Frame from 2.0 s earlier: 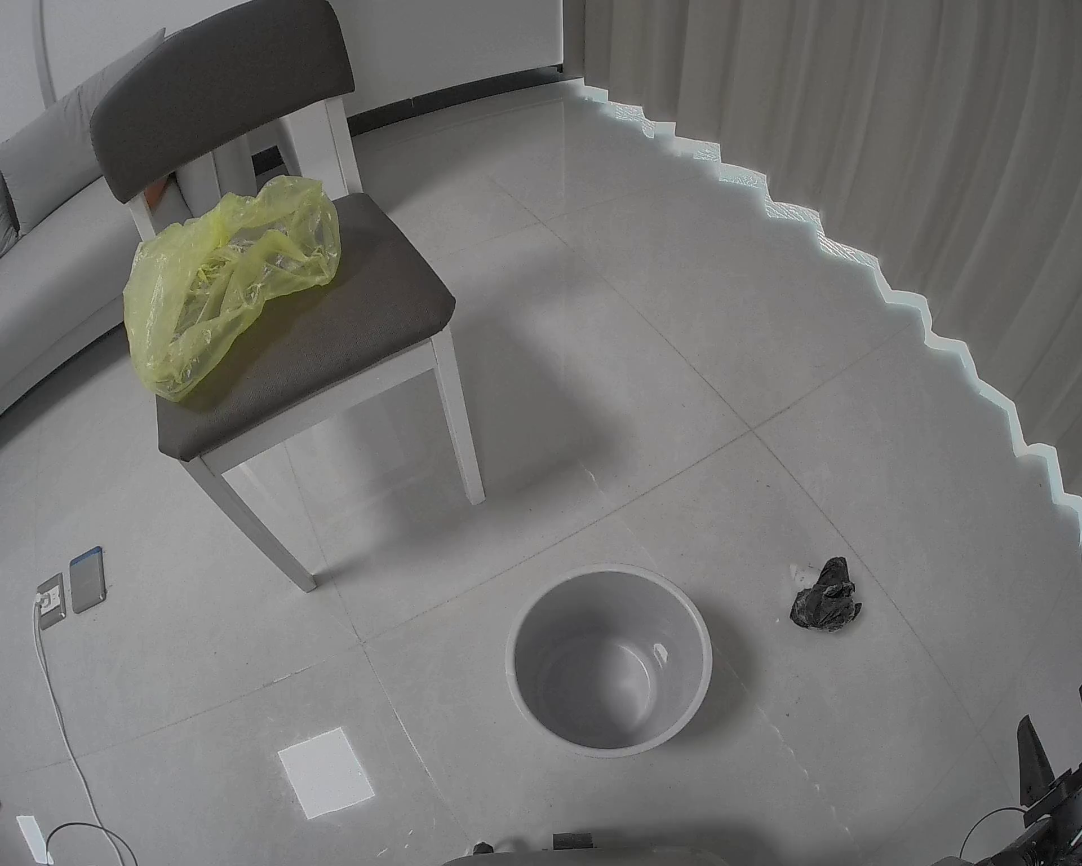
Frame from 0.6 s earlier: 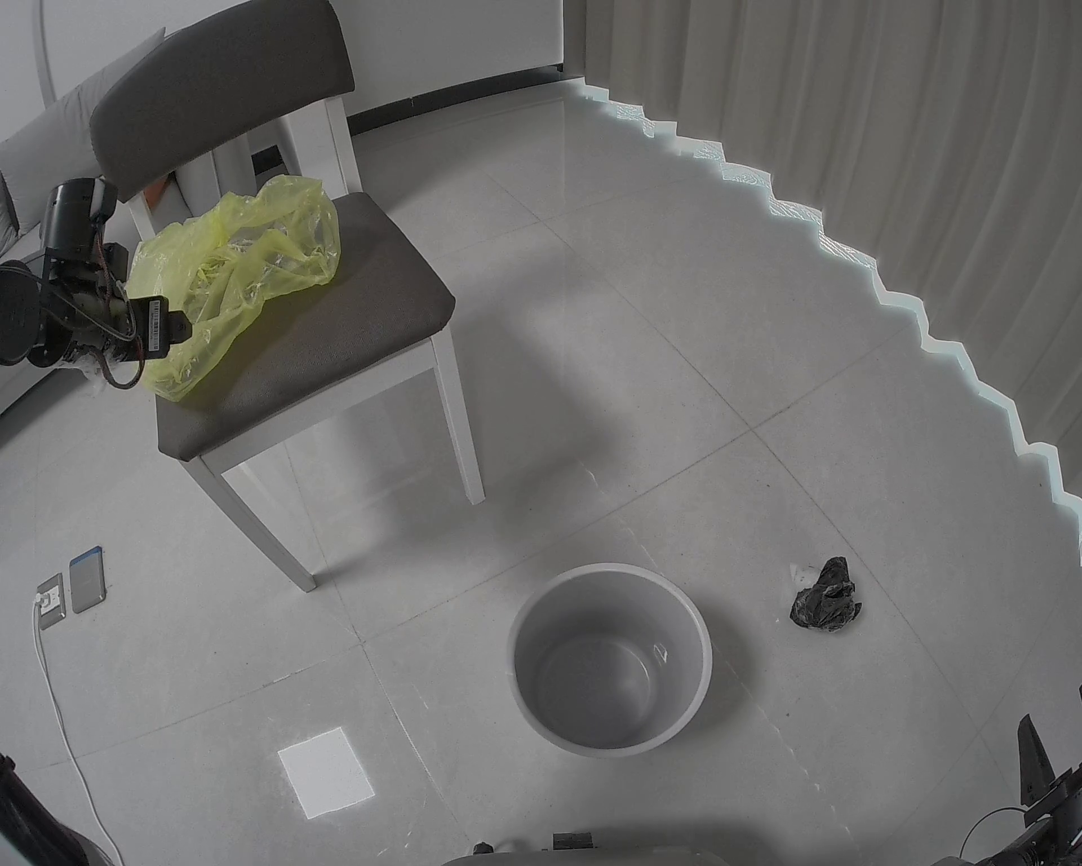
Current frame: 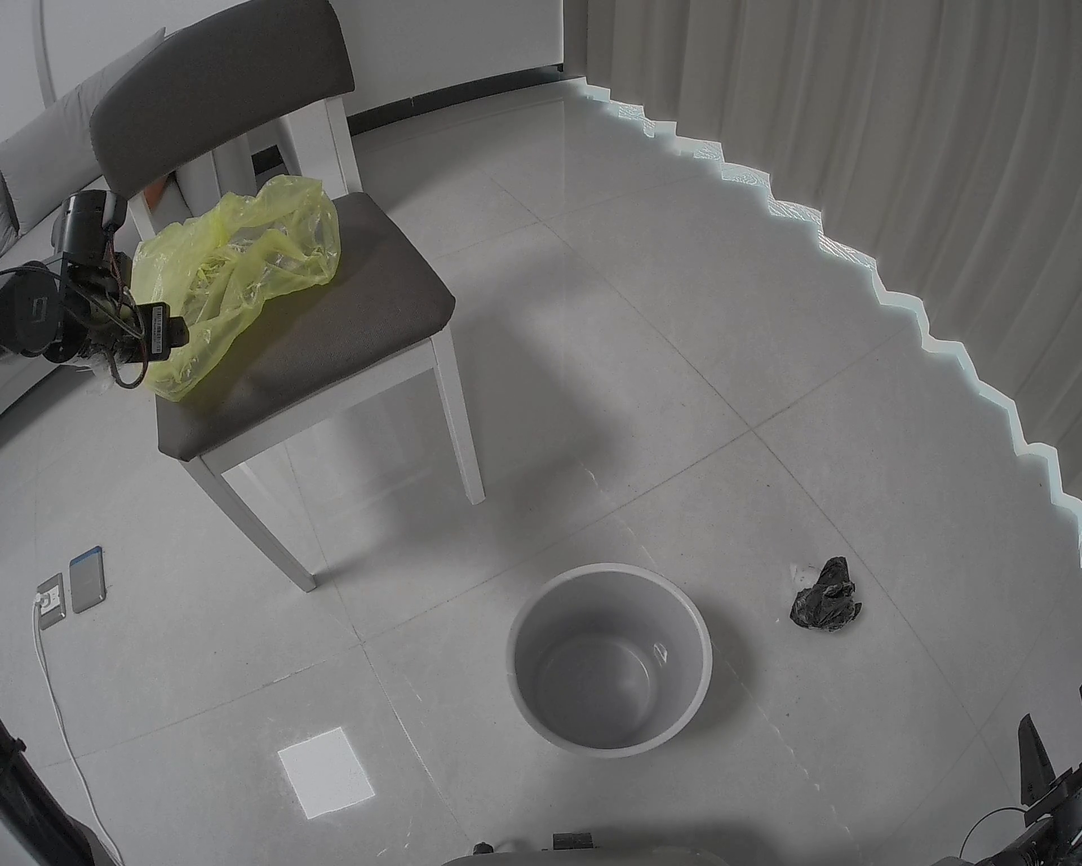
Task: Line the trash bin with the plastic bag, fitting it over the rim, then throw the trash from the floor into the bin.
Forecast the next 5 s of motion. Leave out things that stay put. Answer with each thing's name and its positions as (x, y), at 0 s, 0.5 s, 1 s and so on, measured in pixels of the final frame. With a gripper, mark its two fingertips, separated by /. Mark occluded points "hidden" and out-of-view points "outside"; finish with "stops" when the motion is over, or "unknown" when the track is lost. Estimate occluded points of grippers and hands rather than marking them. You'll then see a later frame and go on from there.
yellow plastic bag: (228, 276) (228, 276) (224, 282) (232, 282) (265, 259) (340, 349) (441, 480) (544, 543) (604, 574) (599, 607) (595, 639)
robot's left gripper: (112, 353)/(185, 346) (104, 362)/(173, 354) (109, 366)/(167, 359) (128, 364)/(132, 364) (230, 228)/(235, 228) (302, 209)/(306, 215) (364, 361)/(362, 373) (464, 442)/(460, 454) (502, 470)/(499, 482) (518, 476)/(515, 489) (527, 484)/(524, 497)
robot's right gripper: (1030, 716)/outside (1030, 716)/outside (1030, 715)/outside (1030, 716)/outside outside outside (1059, 522)/(1081, 487) (1008, 550)/(1034, 508) (924, 624)/(961, 569) (876, 666)/(924, 605) (803, 735)/(861, 661)

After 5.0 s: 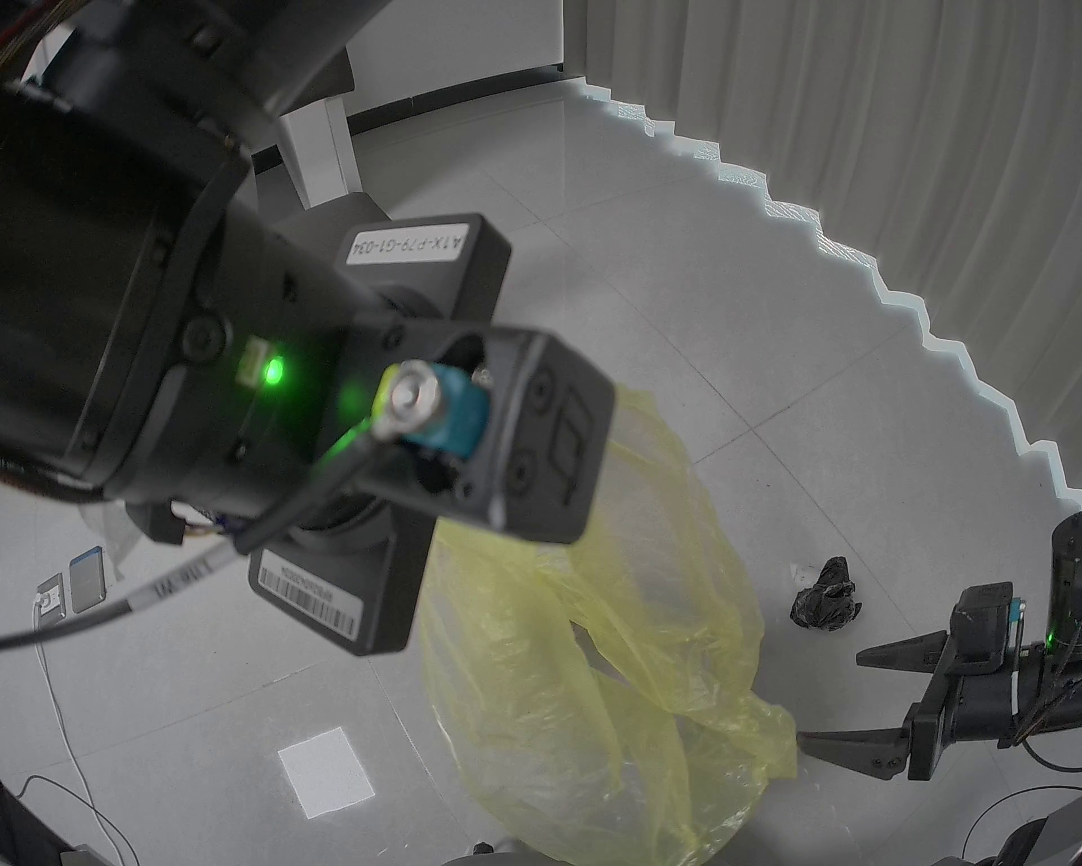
yellow plastic bag: (595, 639) (550, 627) (492, 612) (457, 586) (385, 608) (301, 602) (356, 559) (545, 479) (567, 424) (543, 428) (529, 425)
robot's left gripper: (527, 484)/(524, 497) (518, 465)/(515, 476) (526, 361)/(527, 370) (504, 395)/(507, 402) (358, 557)/(363, 564) (313, 421)/(323, 425) (471, 311)/(480, 311) (605, 248)/(613, 245) (578, 202)/(586, 198) (562, 177)/(570, 173) (561, 163)/(568, 159)
robot's right gripper: (803, 735)/(861, 661) (803, 773)/(860, 693) (801, 771)/(857, 690) (801, 759)/(857, 678) (801, 760)/(858, 678) (803, 756)/(865, 676) (804, 756)/(867, 679) (773, 699)/(845, 633) (634, 700)/(732, 624) (494, 711)/(609, 627) (488, 637)/(606, 572)

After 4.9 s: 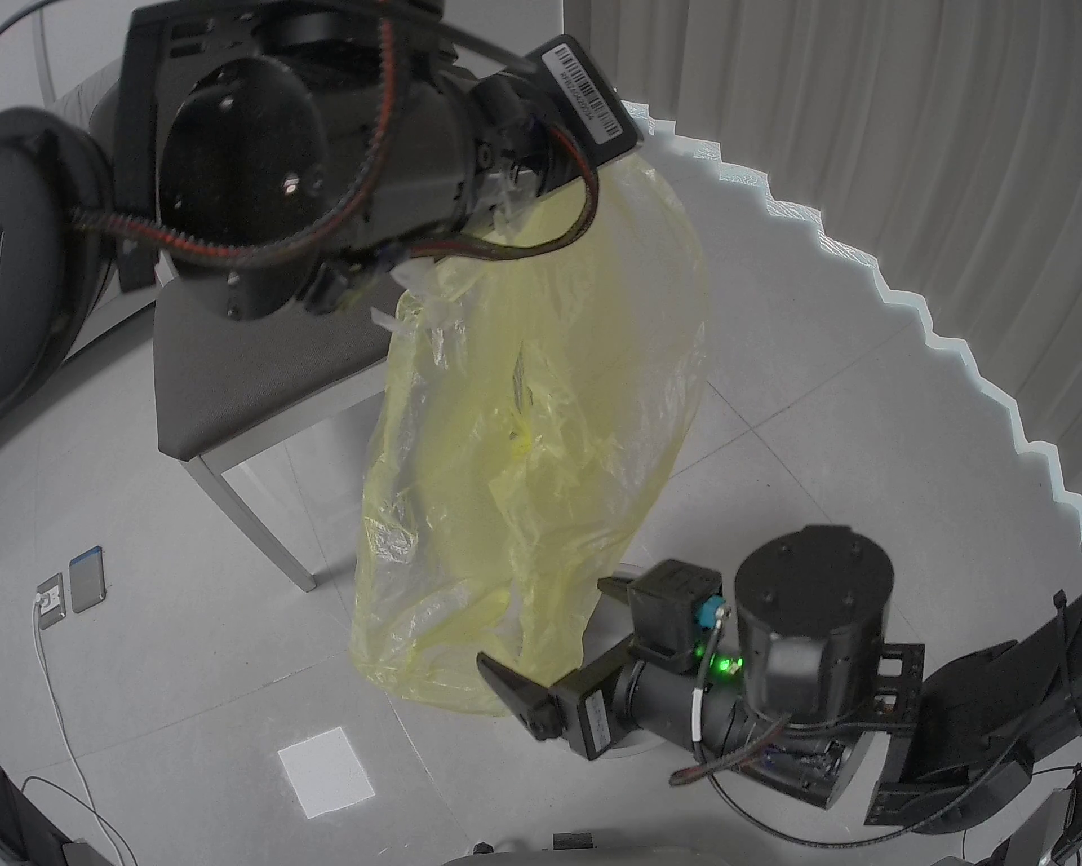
yellow plastic bag: (524, 431) (546, 397) (549, 440) (625, 569) (654, 627) (652, 636) (649, 646) (622, 655) (599, 663) (596, 670) (592, 677)
robot's left gripper: (563, 166)/(570, 162) (555, 155)/(563, 150) (525, 221)/(532, 217) (546, 478)/(554, 477) (539, 520)/(545, 519) (510, 516)/(516, 515) (552, 539)/(558, 539) (525, 581)/(530, 581) (485, 600)/(490, 600) (492, 609)/(496, 609) (467, 639)/(472, 639)
robot's right gripper: (484, 659)/(601, 589) (539, 612)/(605, 578) (622, 615)/(627, 612) (769, 645)/(773, 642) (765, 641)/(769, 639) (732, 641)/(736, 639) (763, 674)/(766, 673) (730, 682)/(733, 680) (710, 680)/(714, 678) (700, 699)/(756, 672) (683, 678)/(755, 635)

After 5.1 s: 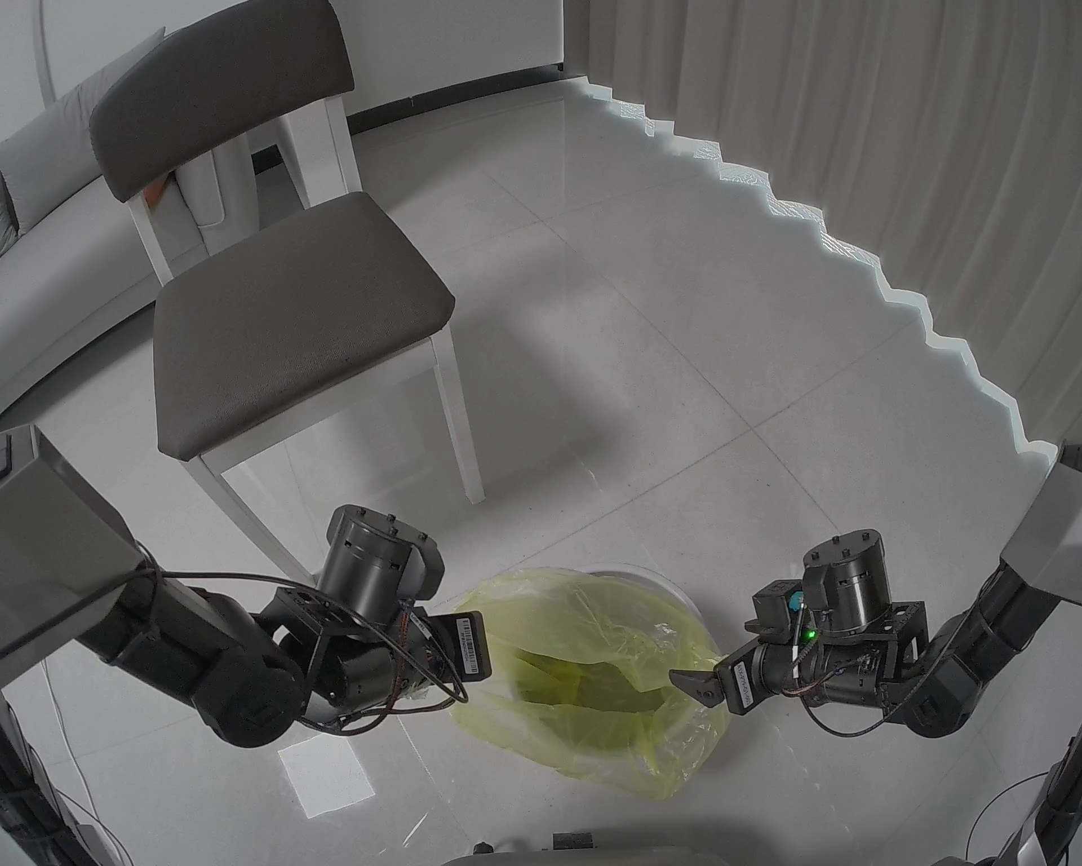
yellow plastic bag: (592, 678) (593, 663) (600, 666) (601, 666) (602, 665) (605, 657) (605, 655) (602, 660) (598, 666) stops
robot's left gripper: (465, 643)/(470, 643) (488, 604)/(493, 604) (500, 604)/(505, 604) (463, 596)/(545, 581) (453, 590)/(536, 574) (456, 587)/(535, 570) (443, 590)/(517, 575) (444, 615)/(516, 603) (426, 597)/(499, 582) (425, 596)/(500, 580) (441, 628)/(520, 625)
robot's right gripper: (675, 674)/(747, 630) (656, 664)/(729, 619) (623, 629)/(694, 584) (634, 621)/(702, 580) (633, 613)/(692, 579) (681, 577)/(684, 576) (684, 581)/(687, 579) (684, 607)/(687, 605) (674, 598)/(735, 570) (708, 605)/(773, 572) (684, 656)/(749, 618)

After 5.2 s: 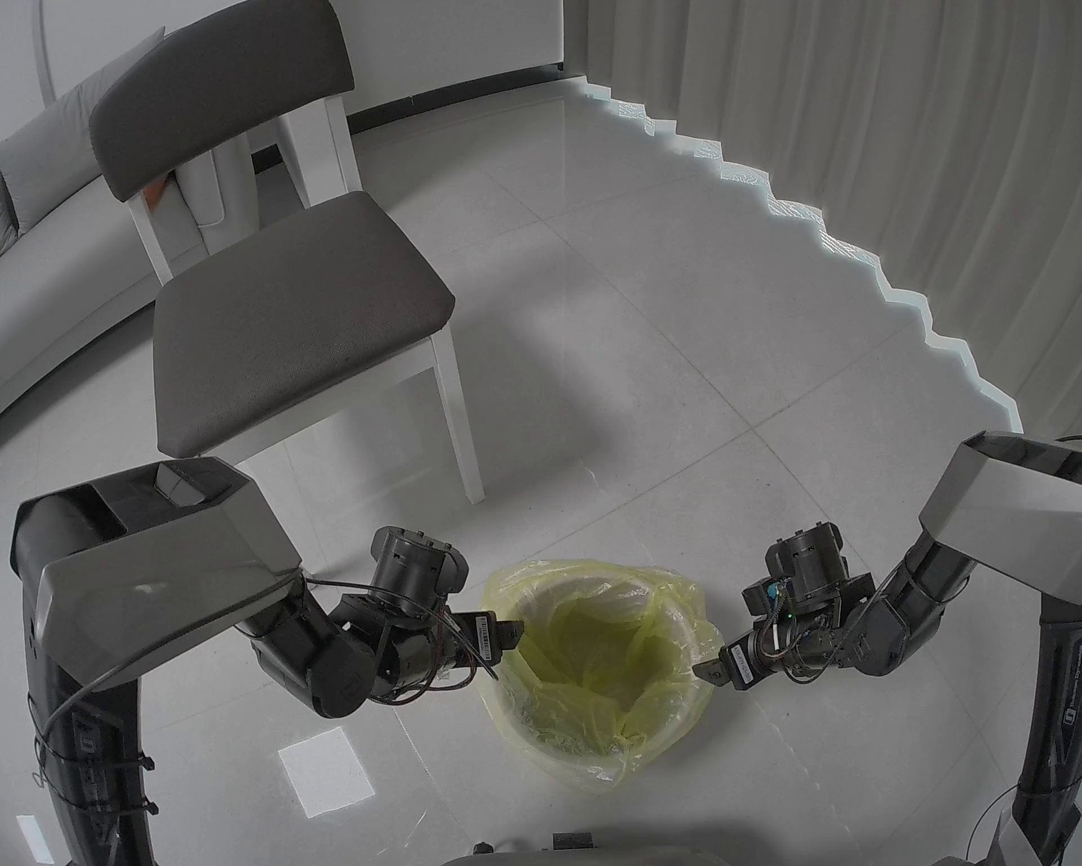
robot's left gripper: (439, 635)/(520, 633) (438, 642)/(519, 641) (455, 643)/(535, 644) (439, 673)/(520, 684) (399, 699)/(478, 719) (414, 698)/(491, 719) (398, 684)/(479, 699) (372, 636)/(455, 645) (354, 619)/(436, 627) (362, 613)/(444, 619) (364, 617)/(446, 623)
robot's right gripper: (698, 668)/(761, 632) (709, 673)/(771, 639) (700, 690)/(760, 655) (719, 667)/(782, 631) (727, 650)/(791, 614) (750, 632)/(814, 599) (792, 613)/(854, 587) (806, 595)/(862, 575) (798, 573)/(851, 556) (811, 580)/(862, 562) (834, 586)/(838, 585)

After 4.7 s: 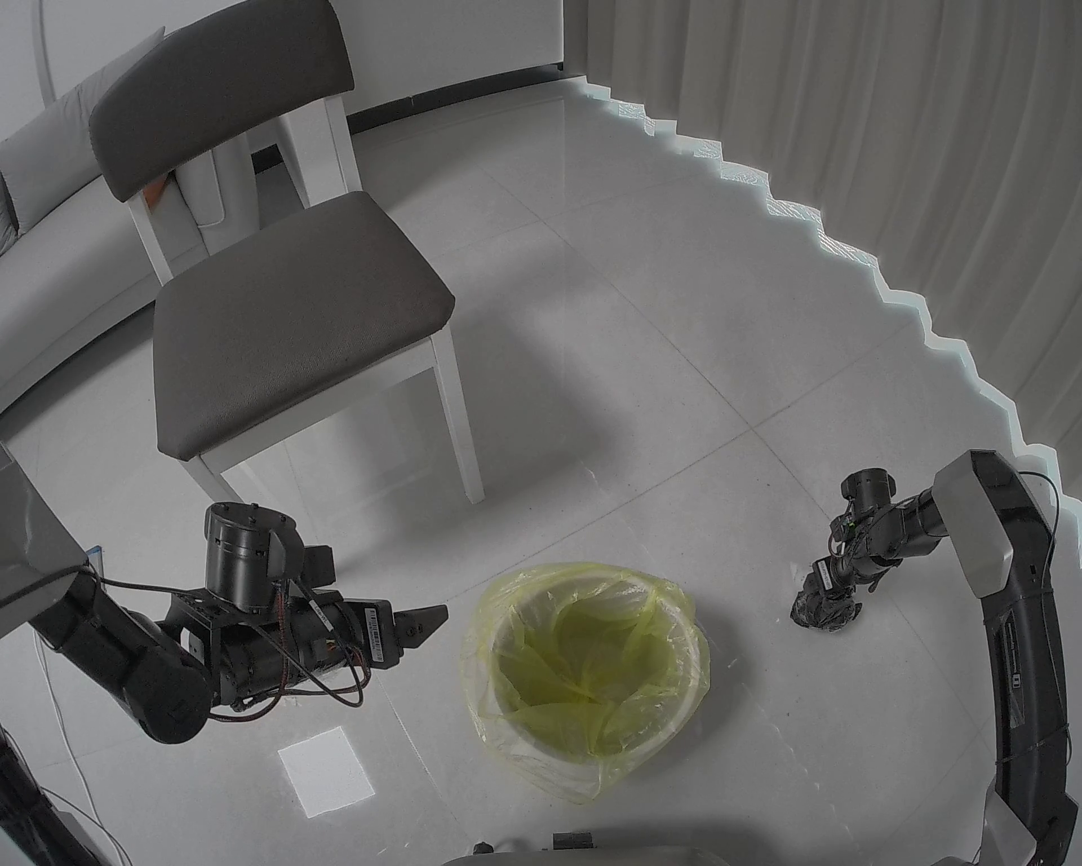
crumpled black and white trash: (825, 595) (833, 590) (740, 549) (641, 613) (594, 671) (604, 676) (602, 683) (584, 669) (600, 685) (597, 692) (587, 683)
robot's right gripper: (811, 588)/(858, 572) (839, 573)/(841, 572) (795, 507)/(799, 506) (645, 612)/(650, 608) (603, 675)/(607, 671) (617, 667)/(620, 664) (617, 688)/(620, 685) (584, 655)/(587, 652) (604, 681)/(607, 678) (599, 687)/(602, 684) (580, 683)/(601, 665)

